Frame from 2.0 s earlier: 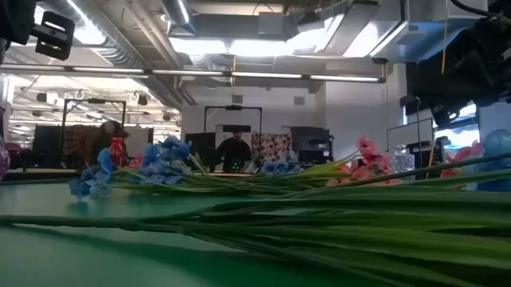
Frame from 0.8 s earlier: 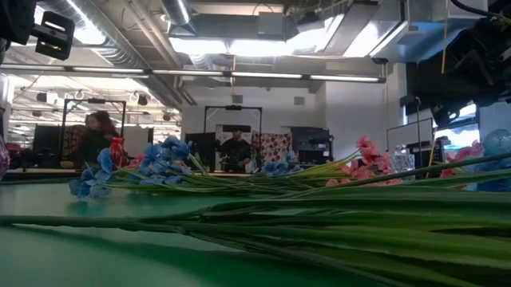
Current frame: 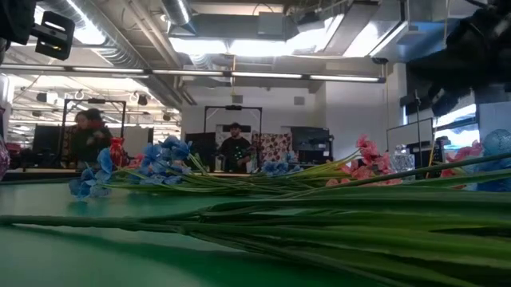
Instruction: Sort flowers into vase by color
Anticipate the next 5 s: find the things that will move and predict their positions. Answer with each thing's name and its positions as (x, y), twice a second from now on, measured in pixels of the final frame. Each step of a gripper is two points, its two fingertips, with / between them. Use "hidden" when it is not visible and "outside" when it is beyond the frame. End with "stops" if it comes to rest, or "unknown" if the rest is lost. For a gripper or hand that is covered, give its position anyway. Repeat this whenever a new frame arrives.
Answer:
pink flower bunch: (423, 169) (423, 169) (423, 169) (423, 169) (423, 169) (417, 167) (409, 118) (402, 69) (396, 51) (383, 57) (377, 64)
robot's left gripper: outside outside outside outside outside outside outside outside (116, 17)/(114, 2) stops
robot's right gripper: (406, 66)/(404, 69) (387, 93)/(388, 94) (403, 107)/(434, 116) (458, 157)/outside (445, 181)/(474, 181) (412, 178)/(414, 179) (359, 100)/(359, 100) (401, 41)/(401, 41) (393, 43)/(393, 43) (380, 49)/(380, 49) (375, 58)/(375, 58)

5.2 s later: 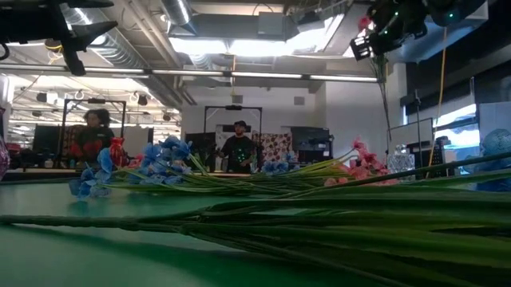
pink flower bunch: (378, 67) (380, 68) (383, 69) (384, 73) (385, 86) (381, 100) (371, 106) stops
robot's left gripper: (118, 21)/(114, 4) (118, 21)/(114, 4) (118, 21)/(114, 4) (118, 21)/(114, 4) (119, 21)/(114, 3) (131, 16)/outside (144, 2)/outside (165, 49)/(173, 41) (135, 124)/(145, 125) (113, 162)/(123, 165) (126, 178)/(135, 179)
robot's right gripper: (376, 53)/(376, 53) (376, 57)/(377, 57) (378, 53)/(378, 53) (379, 54)/(379, 54) (380, 75)/(380, 75) (381, 89)/(394, 87) (386, 85)/(405, 85) (378, 34)/(393, 41) (369, 13)/(380, 24) (364, 3)/(375, 18) (365, 2)/(377, 15)

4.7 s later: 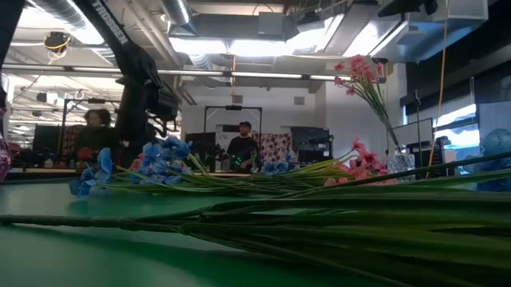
pink flower bunch: (164, 168) (164, 166) (208, 105) (248, 36) (261, 16) (260, 11) (309, 11) (346, 27) (376, 46) (395, 61) (391, 79)
robot's left gripper: (112, 172)/(122, 175) (145, 179)/(147, 179) (206, 116)/(206, 116) outside outside outside outside outside (215, 27)/(218, 20) (217, 34)/(220, 27) (217, 34)/(220, 28)
robot's right gripper: (365, 5)/(377, 18) (365, 2)/(377, 15) outside outside/(298, 6) outside outside outside (362, 15)/(363, 15) (390, 55)/(392, 55) (395, 64)/(396, 64) (391, 75)/(393, 75)

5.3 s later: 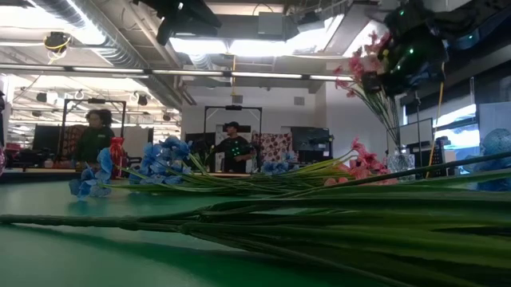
pink flower bunch: (388, 91) (386, 94) (387, 94) (385, 96) (380, 98) (381, 90) (388, 87) (396, 94) (405, 92) stops
robot's left gripper: (217, 32)/(220, 26) (213, 26)/(216, 20) outside outside outside outside outside outside stops
robot's right gripper: (387, 97)/(390, 96) (378, 94)/(395, 92) (384, 76)/(403, 80) (358, 57)/(375, 63) (337, 62)/(353, 70) (341, 15)/(351, 31) (362, 34)/(378, 44) (361, 76)/(381, 83) (368, 59)/(388, 68) (379, 54)/(400, 63) (393, 32)/(413, 43)

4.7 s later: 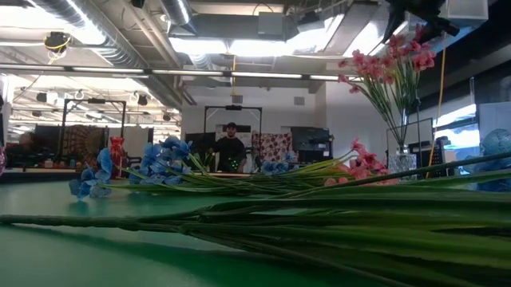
pink flower bunch: (311, 171) (311, 171) (311, 171) (311, 171) (312, 172) (301, 125) hidden hidden hidden hidden hidden
robot's left gripper: outside outside outside (245, 91)/(248, 77) (248, 182)/(253, 181) (257, 169)/(258, 169) outside outside outside outside outside
robot's right gripper: (383, 46)/(403, 56) (395, 9)/(413, 24) outside outside outside outside outside outside outside outside outside

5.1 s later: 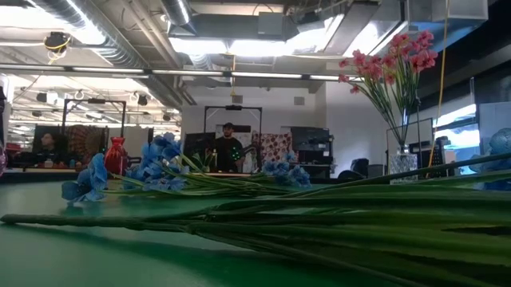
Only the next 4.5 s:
pink flower bunch: hidden hidden hidden hidden (407, 54) (407, 62) (408, 75) stops
robot's right gripper: outside outside outside outside (406, 29)/(406, 29) (405, 52)/(406, 52) (400, 72)/(401, 72) stops

